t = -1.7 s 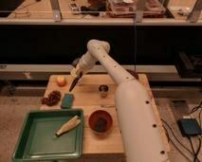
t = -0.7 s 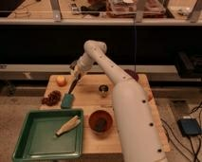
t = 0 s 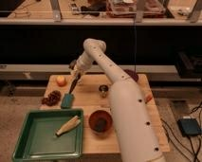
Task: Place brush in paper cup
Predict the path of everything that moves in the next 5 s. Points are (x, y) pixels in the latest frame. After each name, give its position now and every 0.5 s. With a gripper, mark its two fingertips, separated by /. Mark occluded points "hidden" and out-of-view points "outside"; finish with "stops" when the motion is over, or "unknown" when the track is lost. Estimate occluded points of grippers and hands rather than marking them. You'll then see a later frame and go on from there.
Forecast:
black-handled brush: (74, 77) (77, 76) (79, 75) (80, 72) (81, 69) (81, 66) (80, 64) (81, 62) (80, 59) (80, 57) (81, 58)
robot's right gripper: (77, 75)/(76, 75) (78, 76)/(77, 75) (81, 74)/(80, 74) (85, 71)/(84, 70) (85, 68)/(84, 67) (85, 66)/(84, 66) (83, 63)/(82, 62) (84, 60)/(83, 60) (83, 59)/(82, 58) (82, 56)/(81, 55) (84, 58)/(83, 57)

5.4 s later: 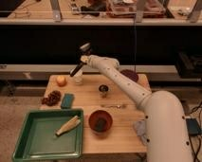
black-handled brush: (81, 60) (81, 60) (83, 60) (90, 59) (90, 56) (89, 56) (90, 56) (87, 55) (85, 56) (84, 57) (84, 58)
robot's right gripper: (84, 58)/(83, 57) (84, 58)/(83, 57) (86, 58)/(85, 58) (93, 57)/(93, 57) (90, 54)/(90, 54) (91, 55)/(90, 55) (91, 54)/(90, 54) (89, 53)/(88, 53) (87, 53)/(86, 53) (86, 55)/(85, 55) (86, 56)/(85, 56)

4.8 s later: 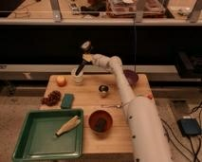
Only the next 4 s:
black-handled brush: (84, 58) (83, 59) (83, 59) (82, 60) (79, 63) (79, 66) (82, 74) (82, 77) (82, 77)
white paper cup: (77, 76) (77, 76) (77, 76) (77, 77) (77, 79) (81, 81) (86, 81) stops
robot's right gripper: (86, 56)/(85, 56) (85, 57)/(85, 57) (85, 58)/(85, 58) (85, 59)/(82, 60) (84, 59)/(76, 63) (83, 60)/(74, 64) stops

